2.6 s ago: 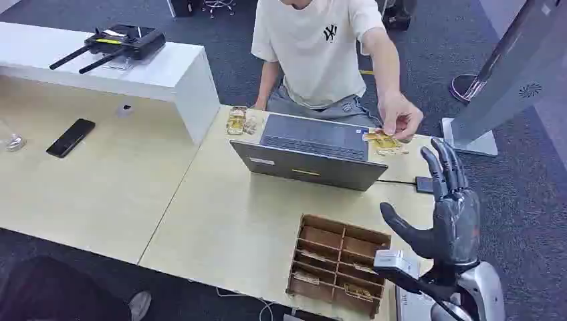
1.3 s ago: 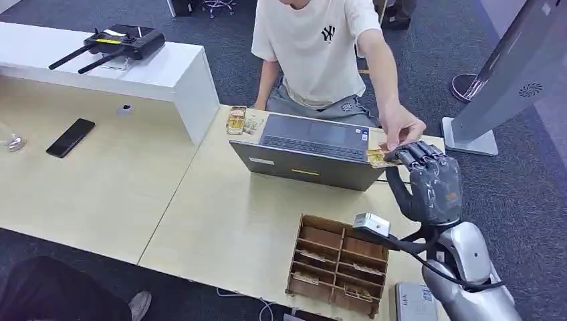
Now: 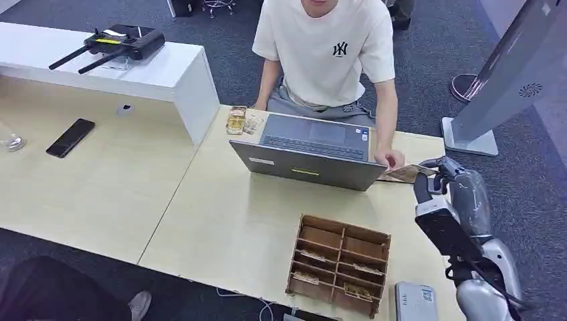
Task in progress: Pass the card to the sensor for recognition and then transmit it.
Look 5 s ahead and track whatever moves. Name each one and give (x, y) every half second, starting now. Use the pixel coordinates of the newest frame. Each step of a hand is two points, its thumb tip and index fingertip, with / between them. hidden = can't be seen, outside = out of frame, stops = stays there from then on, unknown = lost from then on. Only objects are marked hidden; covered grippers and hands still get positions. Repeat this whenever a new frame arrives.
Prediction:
yellow illustrated card: (410, 174) (423, 197) (421, 225) (426, 255) (432, 281) (432, 297) (428, 306) (425, 309) (420, 309) (417, 309) (417, 305)
robot hand: (420, 176)/(421, 165) (432, 197)/(432, 186) (428, 225)/(426, 213) (431, 253)/(428, 242) (436, 275)/(433, 262) (439, 288)/(437, 275) (439, 298)/(440, 285) (437, 301)/(438, 289) (432, 301)/(433, 289) (428, 301)/(429, 289) (427, 297)/(427, 286)
human hand on the left: (264, 108)/(256, 112) (314, 107)/(310, 114) (329, 112)/(324, 125) (327, 100)/(321, 116) (318, 60)/(319, 71) (315, 41)/(321, 47) (318, 42)/(324, 48) (324, 39)/(330, 45) (323, 38)/(330, 44) (321, 45)/(328, 50) (335, 58)/(344, 65)

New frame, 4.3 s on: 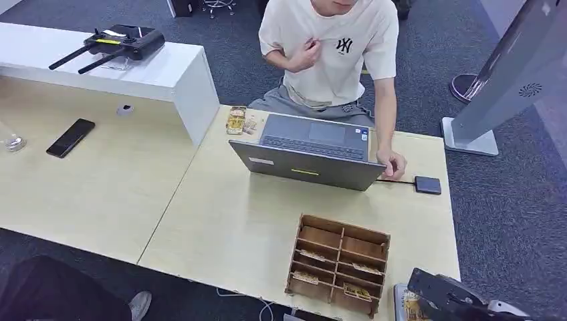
yellow illustrated card: (417, 309) (417, 309) (417, 295) (414, 281) (396, 261) (364, 221) (343, 174) (325, 123) (322, 99) (325, 114) hidden
robot hand: (428, 301)/(429, 289) (428, 301)/(429, 289) (424, 286)/(422, 276) (422, 271)/(420, 261) (407, 253)/(403, 241) (378, 215)/(374, 202) (358, 171)/(356, 156) (340, 122)/(342, 106) (336, 102)/(339, 87) (315, 133)/(343, 83) (330, 144)/(330, 120)
human hand on the left: (313, 39)/(320, 43) (333, 55)/(341, 60) (330, 60)/(341, 69) (323, 59)/(328, 71) (313, 63)/(315, 77) (281, 90)/(283, 99) (264, 104)/(266, 110) stops
human hand on the right: (389, 173)/(392, 177) (390, 173)/(392, 177) (390, 173)/(392, 177) (390, 173)/(392, 177) (390, 173)/(392, 177) (376, 148)/(382, 158) (337, 125)/(340, 145) (304, 127)/(316, 152) (308, 106)/(296, 113) (330, 107)/(322, 116) (397, 161)/(403, 172)

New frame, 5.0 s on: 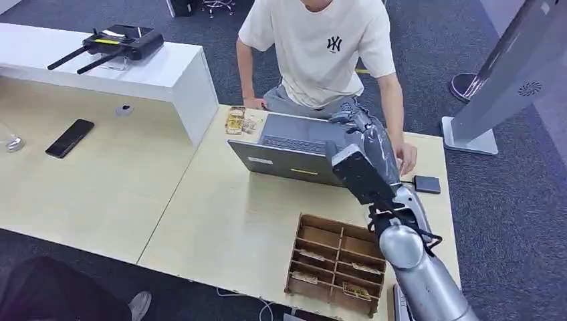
yellow illustrated card: hidden hidden hidden (404, 171) (400, 171) (409, 153) (408, 147) (402, 149) (409, 157) (416, 163) (416, 164)
robot hand: (330, 144)/(330, 120) (369, 176)/(361, 171) (373, 209)/(368, 205) (376, 239)/(372, 235) (373, 250)/(369, 246) (369, 264)/(367, 241) (370, 269)/(369, 247) (367, 273)/(366, 249) stops
human hand on the left: (264, 104)/(267, 110) (268, 104)/(270, 110) (299, 111)/(298, 121) (325, 118)/(320, 131) (326, 119)/(318, 132) (325, 117)/(317, 130) stops
human hand on the right: (397, 161)/(403, 172) (399, 161)/(408, 167) (399, 165)/(410, 167) (399, 169)/(411, 168) (399, 167)/(409, 168) (407, 150)/(420, 150) (405, 144)/(415, 145) (400, 143)/(409, 145) (405, 150)/(416, 149) (411, 157)/(421, 154) (411, 160)/(420, 156)

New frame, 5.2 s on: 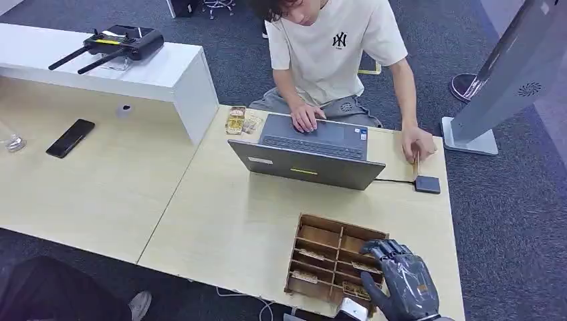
yellow illustrated card: (415, 164) (415, 164) (415, 164) (416, 165) (420, 168) (420, 175) (422, 179) (421, 178) (412, 163) (408, 157) (408, 157)
yellow illustrated card: (364, 270) (364, 270) (364, 270) (364, 270) (361, 270) (360, 268) (360, 262) (361, 257) (368, 260) (360, 253) (353, 227)
robot hand: (364, 275)/(361, 252) (363, 278)/(359, 254) (363, 281)/(357, 257) (364, 279)/(360, 259) (366, 274)/(363, 264) (367, 272)/(363, 262) (374, 261)/(367, 252) (380, 250)/(370, 243) (380, 244)/(370, 238) (375, 237)/(364, 232) (372, 211)/(362, 203)
human hand on the right: (411, 160)/(420, 157) (411, 160)/(420, 157) (412, 160)/(421, 156) (412, 160)/(422, 156) (417, 162)/(426, 159) (415, 170)/(425, 167) (414, 171)/(431, 171) (412, 168)/(433, 171) (404, 150)/(422, 156) (396, 132)/(403, 136) (367, 127)/(370, 134)

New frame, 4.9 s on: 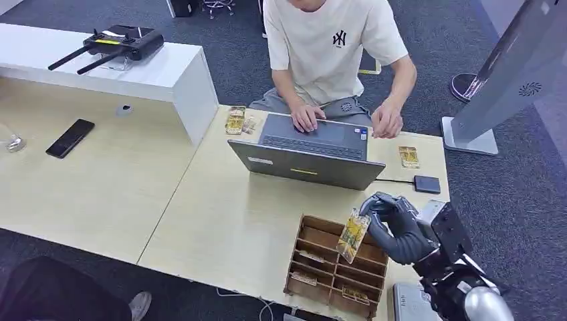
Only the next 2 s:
yellow illustrated card: (353, 235) (353, 194) (338, 143) (315, 113) (322, 101)
robot hand: (371, 218)/(361, 211) (373, 182)/(366, 171) (359, 129)/(351, 116) (338, 100)/(330, 90) (331, 100)/(326, 90)
human hand on the right: (375, 129)/(377, 136) (335, 118)/(342, 125) (298, 122)/(318, 131) (273, 98)/(305, 110) (319, 96)/(327, 104)

